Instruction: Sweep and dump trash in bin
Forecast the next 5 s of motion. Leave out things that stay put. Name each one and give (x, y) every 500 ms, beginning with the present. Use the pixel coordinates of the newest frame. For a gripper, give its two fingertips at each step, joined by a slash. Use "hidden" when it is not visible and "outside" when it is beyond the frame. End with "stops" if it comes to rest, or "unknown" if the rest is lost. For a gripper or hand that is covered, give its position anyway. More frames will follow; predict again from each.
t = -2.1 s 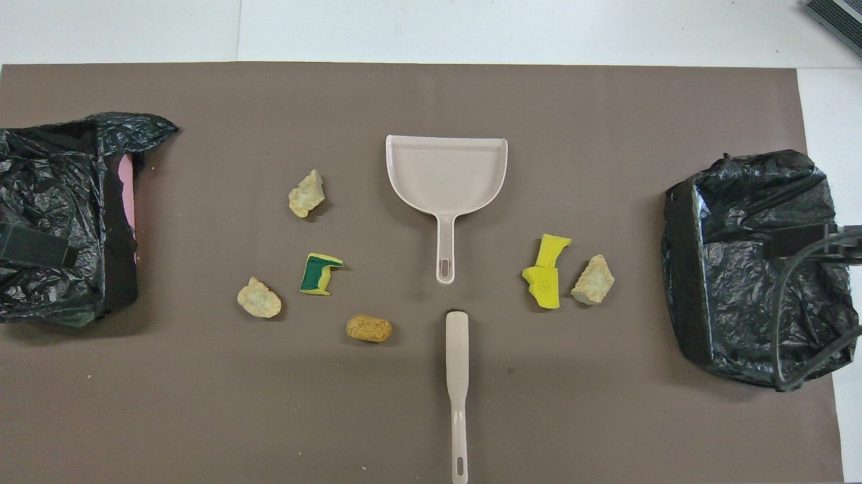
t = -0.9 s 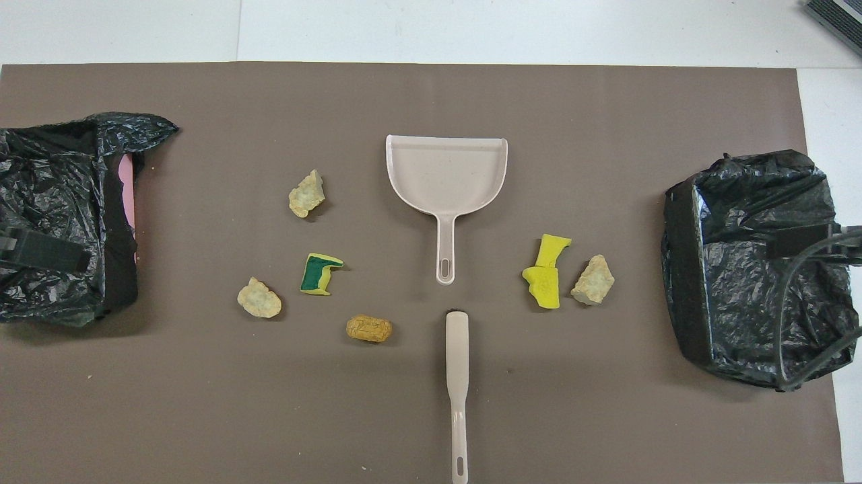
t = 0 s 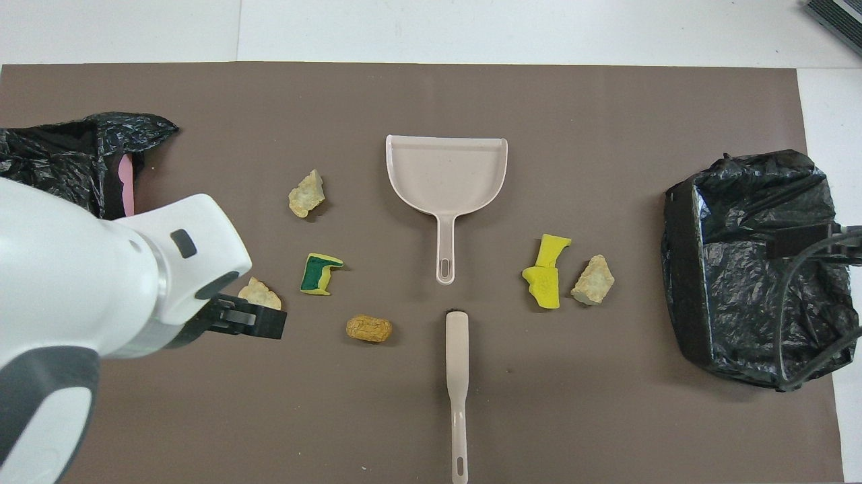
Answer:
beige hand brush: (458, 393) (458, 393) (458, 393) (458, 393) (458, 393) (458, 393) (457, 393) (448, 391) (411, 394) (362, 392) (317, 370)
robot's left gripper: (265, 319)/(188, 304) (363, 351)/(294, 337) (422, 386)/(357, 375) (468, 433)/(411, 422) (483, 453)/(430, 443) (485, 450)/(435, 442) (477, 442)/(442, 437) (450, 438)/(435, 436) (411, 449)/(396, 447) (359, 439)/(343, 440) (305, 399)/(288, 403)
robot's right gripper: (853, 254)/(773, 248) (853, 254)/(773, 248) (853, 254)/(773, 248) (853, 254)/(773, 248) (853, 254)/(773, 248) (853, 254)/(773, 248) (853, 254)/(773, 248) (852, 254)/(773, 249) (852, 254)/(773, 249) (852, 254)/(772, 249) (810, 255)/(734, 253)

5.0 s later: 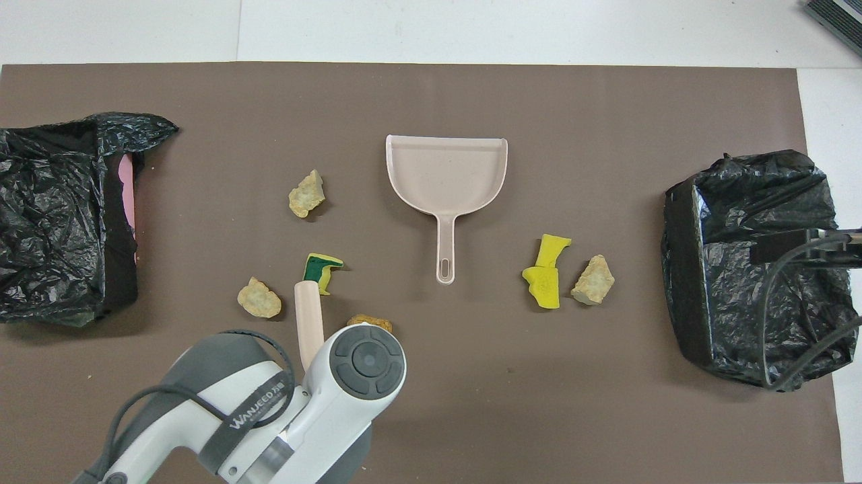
beige dustpan: (446, 188) (446, 188) (446, 188) (446, 188) (446, 188) (447, 189) (453, 186) (464, 202) (490, 274) (502, 295) (486, 302)
beige hand brush: (315, 368) (250, 343) (243, 342) (245, 338) (270, 331) (280, 320) (256, 292) (241, 252) (239, 225) (270, 255) (308, 296)
pale yellow lump: (307, 195) (307, 195) (307, 195) (307, 195) (307, 195) (307, 195) (307, 195) (307, 195) (307, 195) (336, 219) (372, 253)
pale yellow lump: (259, 298) hidden hidden (270, 299) (299, 300) (320, 301) (318, 301) (318, 301) (318, 301) (323, 308) (337, 324)
green and yellow sponge piece: (321, 273) (321, 273) (321, 273) (321, 273) (326, 272) (343, 269) (343, 269) (343, 269) (343, 269) (350, 277) (365, 298)
robot's left gripper: (301, 397)/(285, 401) (261, 383)/(244, 387) (248, 383)/(231, 389) (269, 373)/(253, 376) (292, 368)/(276, 369) (280, 363)/(264, 361) (244, 328)/(228, 324) (200, 261)/(186, 254) (210, 254)/(199, 245) (247, 302)/(237, 292) (284, 347)/(273, 338)
robot's right gripper: (806, 254)/(730, 252) (665, 218)/(599, 214) (559, 215)/(504, 210) (491, 248)/(440, 242) (481, 257)/(432, 254) (470, 253)/(436, 251) (461, 246)/(444, 247) (529, 267)/(512, 277) (576, 318)/(565, 335) (579, 317)/(573, 336) (559, 315)/(555, 333)

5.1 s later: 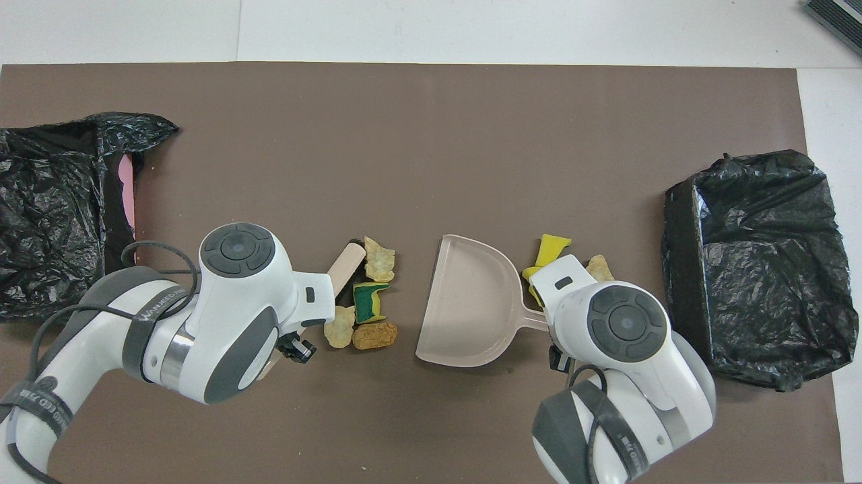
beige dustpan: (483, 304) (483, 306) (483, 310) (482, 323) (480, 336) (480, 337) (480, 337) (480, 337) (480, 337) (500, 331) (567, 310)
beige hand brush: (315, 304) (349, 324) (375, 332) (416, 359) (382, 399) (382, 423) (408, 404) (442, 364) (441, 360) (412, 391) (416, 437)
pale yellow lump: (379, 259) (410, 273) (431, 288) (478, 334) (484, 346) (485, 348) (485, 348) (488, 347) (491, 347) (508, 343) (568, 323)
pale yellow lump: (339, 327) (370, 344) (373, 346) hidden (424, 358) (425, 357) (427, 351) (451, 330) (462, 322) (473, 318) (535, 295)
green and yellow sponge piece: (368, 302) (405, 322) (421, 331) (460, 358) (464, 374) (466, 375) (467, 376) (480, 371) (489, 368) (503, 363) (565, 346)
orange-brown nugget: (374, 335) (400, 356) (400, 359) hidden hidden (410, 389) (424, 378) hidden (465, 372) (468, 369) (527, 349)
robot's left gripper: (287, 349)/(276, 340) (339, 367)/(326, 359) (414, 412)/(400, 404) (417, 403)/(401, 401) (396, 450)/(380, 457) (412, 465)/(400, 476) (456, 415)/(446, 426) (484, 394)/(471, 401) (467, 403)/(452, 409) (428, 440)/(412, 443) outside
robot's right gripper: (561, 315)/(556, 333) (562, 313)/(559, 331) (560, 315)/(558, 333) (558, 315)/(559, 334) (557, 314)/(560, 333) (558, 314)/(561, 332) (559, 314)/(562, 332) (559, 314)/(562, 332) (559, 314)/(562, 332) (578, 312)/(580, 330) (646, 297)/(648, 317)

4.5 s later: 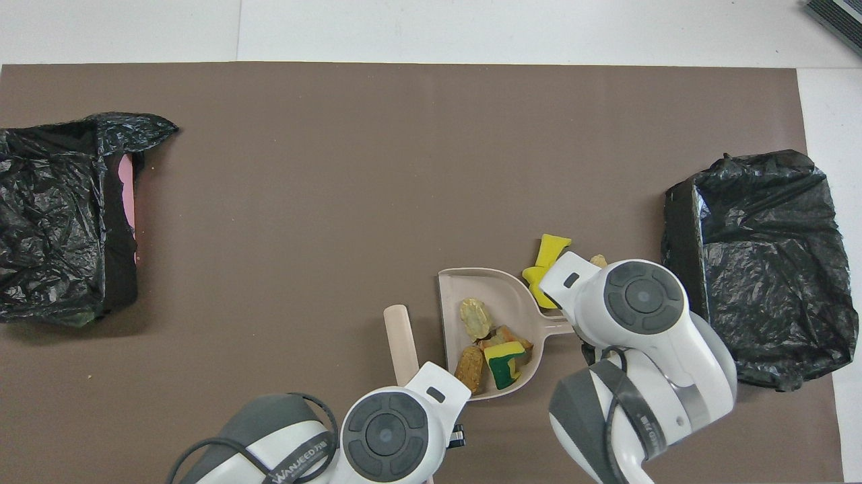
beige dustpan: (501, 331) (569, 309) (666, 285) (767, 257) (833, 252) (832, 274) (821, 267) (804, 258) (773, 253) (657, 241) (558, 228)
beige hand brush: (411, 393) (417, 439) (421, 446) stops
pale yellow lump: (509, 343) (570, 322) (660, 302) (758, 277) (830, 270) (819, 298) (790, 299) hidden hidden hidden hidden
pale yellow lump: (474, 317) (537, 294) (631, 270) (733, 241) (797, 242) (769, 279) (744, 286) (737, 285) hidden hidden hidden
green and yellow sponge piece: (504, 363) (567, 346) (657, 326) (755, 299) (826, 293) (796, 326) (772, 334) (770, 335) (770, 336) hidden hidden
orange-brown nugget: (469, 368) (529, 349) (615, 327) (711, 298) (784, 295) (752, 319) (727, 320) (727, 320) (727, 320) (727, 320) hidden
robot's left gripper: (428, 442)/(412, 445) outside outside (458, 470)/(411, 478) (436, 373)/(377, 373) (317, 290)/(244, 287) (133, 244)/(48, 243) (113, 226)/(30, 220) (80, 227)/outside (74, 240)/outside (63, 242)/outside
robot's right gripper: (580, 312)/(582, 330) (650, 296)/(651, 316) (807, 275)/(806, 297) outside outside outside outside outside outside (777, 257)/(772, 283) (640, 306)/(619, 321)

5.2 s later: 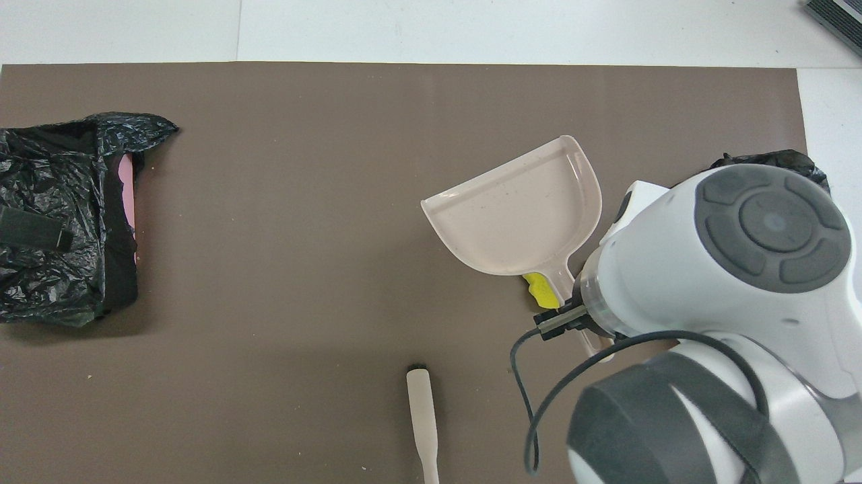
beige dustpan: (527, 223) (515, 210) (444, 198) (406, 197) (411, 198) stops
robot's left gripper: (61, 241)/outside (59, 240)/outside (60, 240)/outside (66, 242)/outside (76, 243)/outside (177, 232)/(99, 214) (328, 219)/(263, 207) (404, 229)/(349, 227) (426, 242)/(374, 243) (440, 257)/(391, 257) (420, 254)/(403, 253)
robot's right gripper: (592, 310)/(570, 320) (468, 262)/(446, 263) (419, 247)/(399, 247) (420, 262)/(403, 262) (434, 255)/(398, 254) (495, 252)/(436, 251) (524, 367)/(460, 373) (507, 453)/(447, 462) (457, 471)/(404, 475) (462, 483)/outside outside

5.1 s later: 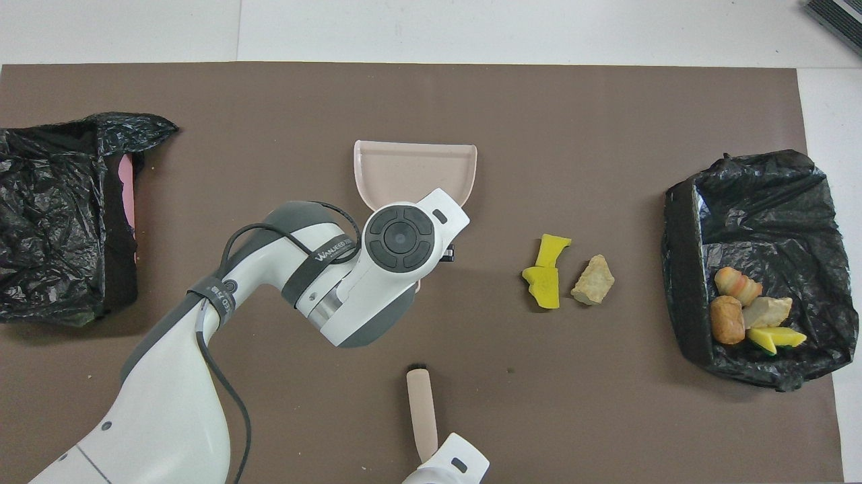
beige dustpan: (414, 195) (412, 182) (408, 194) (408, 243) (416, 268) (426, 281) (431, 288) stops
beige hand brush: (426, 445) (424, 445) (424, 445) (499, 425) (607, 367) (636, 332) (619, 313) (586, 306) (521, 307) (500, 314) (528, 319)
small yellow sponge piece: (552, 250) (552, 250) (552, 250) (552, 250) (552, 250) (552, 250) (552, 250) (537, 248) (478, 247) (441, 252) (442, 255)
larger yellow sponge piece: (543, 286) (543, 286) (543, 286) (543, 286) (543, 286) (543, 286) (541, 286) (522, 284) (465, 300) (430, 317) (427, 318)
pale yellow lump: (593, 281) (593, 281) (593, 281) (593, 281) (593, 281) (593, 281) (581, 279) (553, 277) (491, 285) (462, 292) (468, 294)
robot's left gripper: (420, 252)/(403, 252) (405, 248)/(387, 244) (369, 263)/(356, 251) (351, 272)/(346, 255) (353, 291)/(350, 274) (359, 303)/(357, 286) stops
robot's right gripper: outside outside (448, 483)/outside (513, 475)/(497, 477) (622, 406)/(605, 405) (661, 359)/(645, 359) (636, 339)/(622, 341) (563, 333)/(550, 335) (494, 345)/(482, 347) (505, 349)/(493, 352) (548, 362)/(533, 364)

